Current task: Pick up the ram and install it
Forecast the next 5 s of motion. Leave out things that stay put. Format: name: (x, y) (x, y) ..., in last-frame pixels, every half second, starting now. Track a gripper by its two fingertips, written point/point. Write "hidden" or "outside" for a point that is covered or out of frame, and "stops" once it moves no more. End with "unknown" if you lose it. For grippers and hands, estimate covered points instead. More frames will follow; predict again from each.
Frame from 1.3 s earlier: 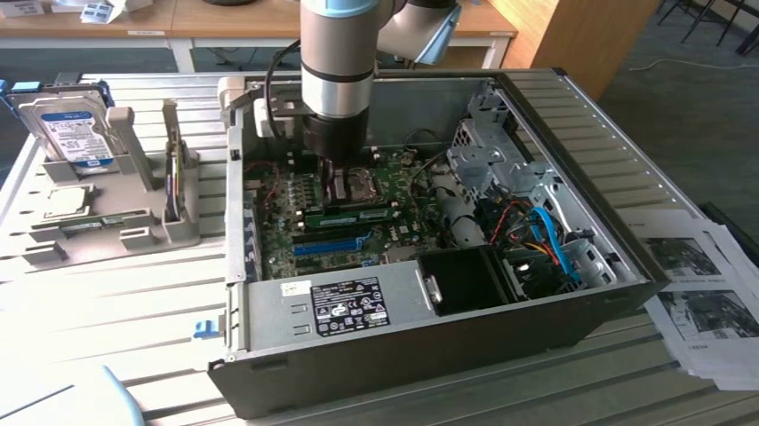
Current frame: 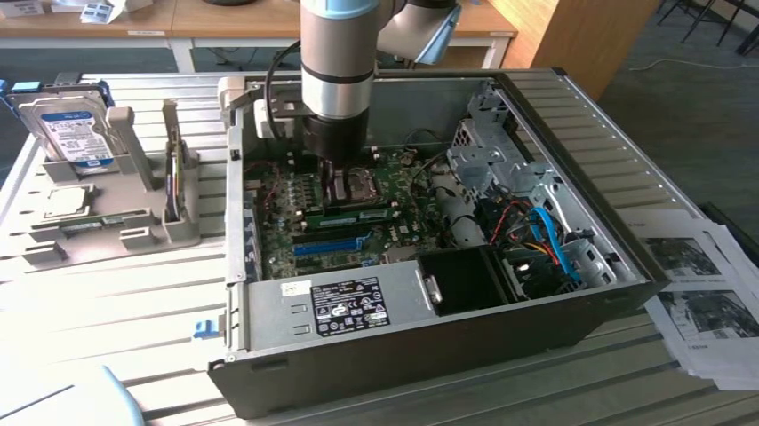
black robot gripper: (332, 215)/(333, 211) (332, 215)/(333, 211) (332, 214)/(333, 209) (332, 211)/(333, 206) (332, 208)/(333, 204) (332, 207)/(333, 202) (332, 204)/(333, 200) (332, 203)/(333, 198) stops

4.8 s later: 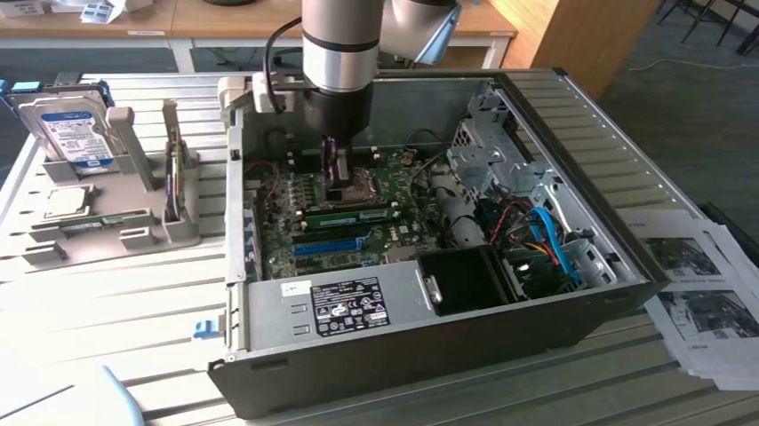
black robot gripper: (333, 199)/(334, 194) (339, 198)/(340, 193) (344, 198)/(345, 193) (347, 198)/(349, 193) (351, 198)/(352, 193) (354, 198)/(355, 193) (355, 198)/(356, 193) (356, 198)/(357, 193) (356, 195)/(357, 190) stops

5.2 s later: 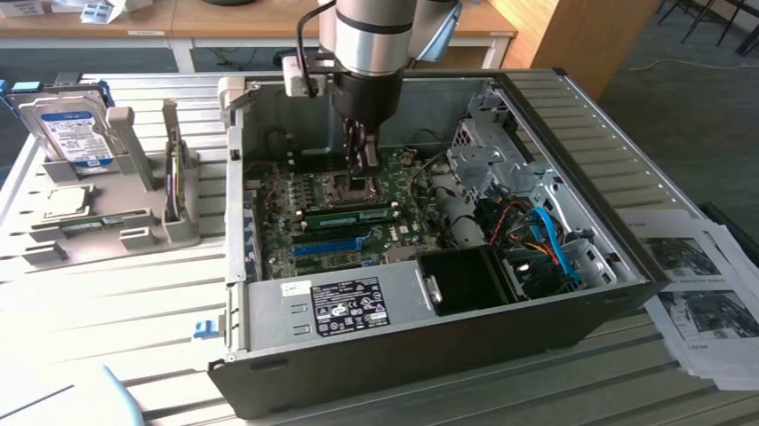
black robot gripper: (357, 188)/(358, 183) (357, 185)/(358, 181) (357, 183)/(358, 178) (358, 181)/(359, 176) (358, 179)/(359, 174) (359, 177)/(360, 173) (359, 176)/(360, 171) (359, 174)/(360, 169) stops

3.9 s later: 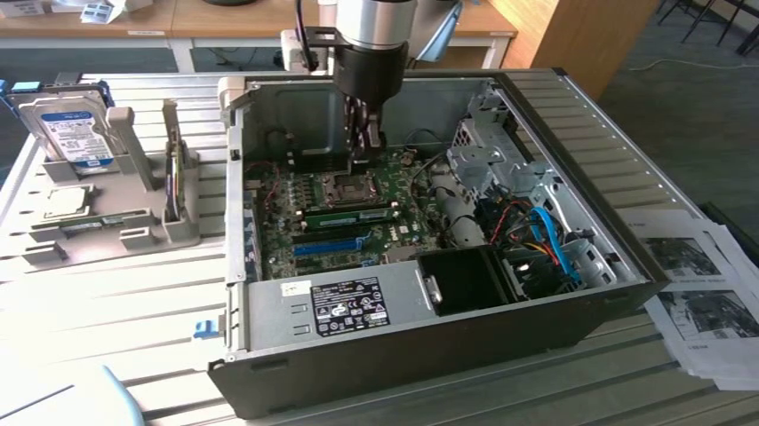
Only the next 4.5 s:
black robot gripper: (359, 173)/(361, 168) (360, 171)/(361, 166) (360, 169)/(361, 164) (360, 167)/(361, 162) (360, 165)/(362, 160) (361, 163)/(362, 159) (362, 161)/(363, 156) (362, 158)/(363, 153) stops

